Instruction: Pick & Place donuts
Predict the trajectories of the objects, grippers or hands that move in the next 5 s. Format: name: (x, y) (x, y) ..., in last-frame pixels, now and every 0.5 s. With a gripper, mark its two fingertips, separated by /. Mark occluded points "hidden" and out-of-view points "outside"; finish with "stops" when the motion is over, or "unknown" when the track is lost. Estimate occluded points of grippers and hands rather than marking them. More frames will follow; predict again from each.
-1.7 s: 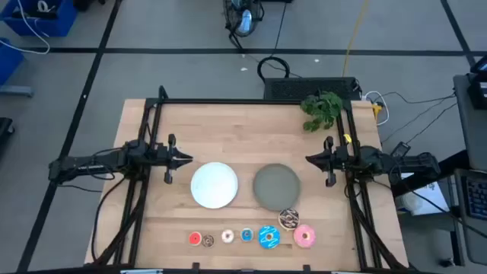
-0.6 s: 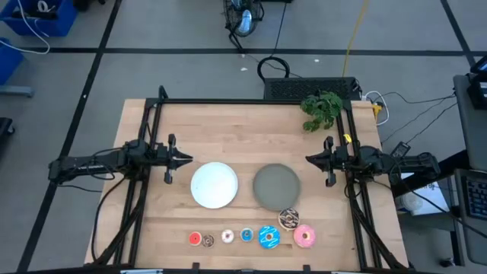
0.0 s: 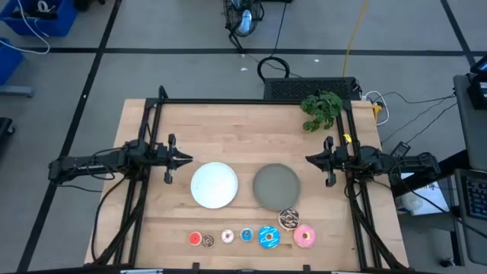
robot's left gripper: (194, 158)/(194, 160) (194, 158)/(194, 160) (194, 158)/(194, 160) (194, 158)/(194, 160) (194, 158)/(194, 160) (194, 158)/(194, 160) (193, 157)/(193, 159) (192, 155)/(192, 157) (191, 156)/(191, 158) (181, 180)/(181, 180) (188, 220)/(188, 228)

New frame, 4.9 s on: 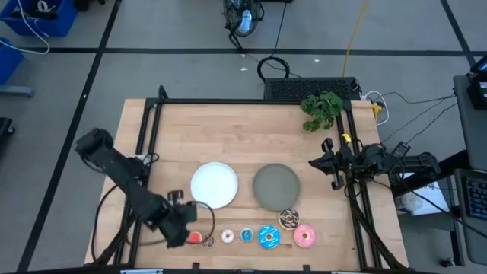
robot's left gripper: (186, 218)/(187, 224) (192, 224)/(192, 235) (193, 228)/(193, 239) (197, 226)/(197, 237) (196, 229)/(195, 241) (197, 232)/(196, 240) (200, 226)/(200, 227) (210, 177)/(210, 178) (212, 175)/(212, 181) (213, 165)/(214, 183) (212, 176)/(210, 182)

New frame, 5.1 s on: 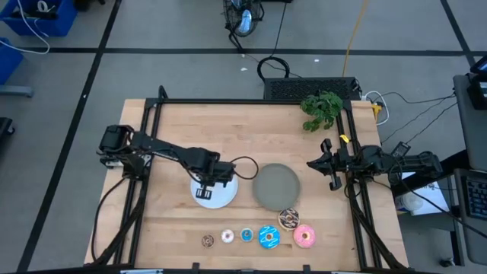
robot's left gripper: (211, 179)/(211, 180) (218, 169)/(216, 182) (215, 162)/(217, 177) (214, 163)/(218, 180) (216, 164)/(219, 182) (219, 166)/(223, 183) (224, 168)/(227, 186) (224, 169)/(227, 186) (213, 168)/(217, 187) (200, 200)/(200, 204) (208, 229)/(208, 231)
robot's right gripper: (307, 165)/(307, 165) (307, 165)/(307, 165) (302, 168)/(302, 168) (271, 183)/(271, 183) (236, 187)/(236, 187) (226, 187)/(226, 187) (225, 184)/(225, 184) (226, 186)/(226, 186) (248, 190)/(248, 190) (298, 171)/(298, 171) (305, 165)/(305, 165)

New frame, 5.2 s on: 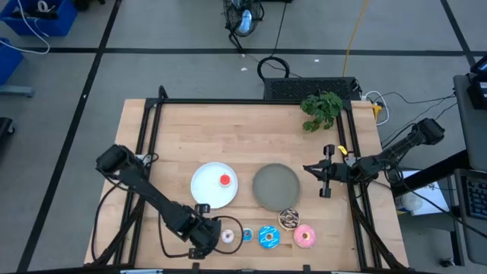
robot's left gripper: (210, 231)/(209, 238) (211, 229)/(209, 244) (211, 230)/(209, 241) (211, 236)/(210, 241) (204, 218)/(204, 218) (210, 183)/(210, 184) (210, 178)/(210, 179) (209, 174)/(210, 181) (213, 171)/(214, 187) (223, 191)/(223, 194) (217, 191)/(217, 192)

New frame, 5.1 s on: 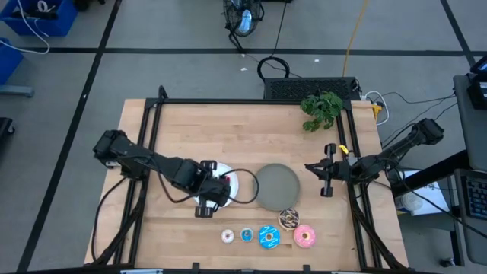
robot's left gripper: (215, 191)/(215, 192) (215, 195)/(215, 195) (220, 184)/(219, 185) (226, 184)/(226, 185) (232, 206)/(232, 207) (232, 223)/(228, 232) (236, 226)/(230, 238) (234, 224)/(229, 236) (233, 227)/(227, 238) (229, 233)/(229, 234) (221, 217)/(221, 218)

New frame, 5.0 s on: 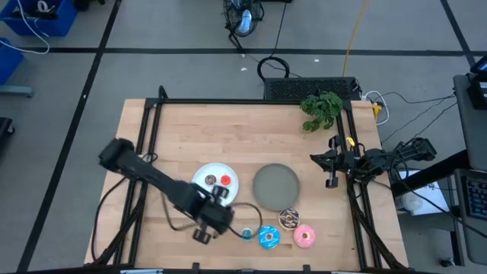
robot's left gripper: (221, 217)/(221, 218) (211, 196)/(211, 197) (214, 188)/(213, 189) (206, 189)/(206, 192) (208, 182)/(207, 196) (207, 182)/(206, 194) (207, 192)/(207, 196) (211, 176)/(211, 195) (202, 176)/(207, 190) stops
robot's right gripper: (311, 157)/(311, 157) (311, 157)/(311, 157) (310, 157)/(310, 157) (310, 157)/(310, 157) (310, 157)/(310, 157) (310, 157)/(310, 157) (310, 157)/(310, 157) (307, 163)/(307, 163) (280, 182)/(280, 182) (242, 191)/(242, 191) (228, 194)/(228, 194)

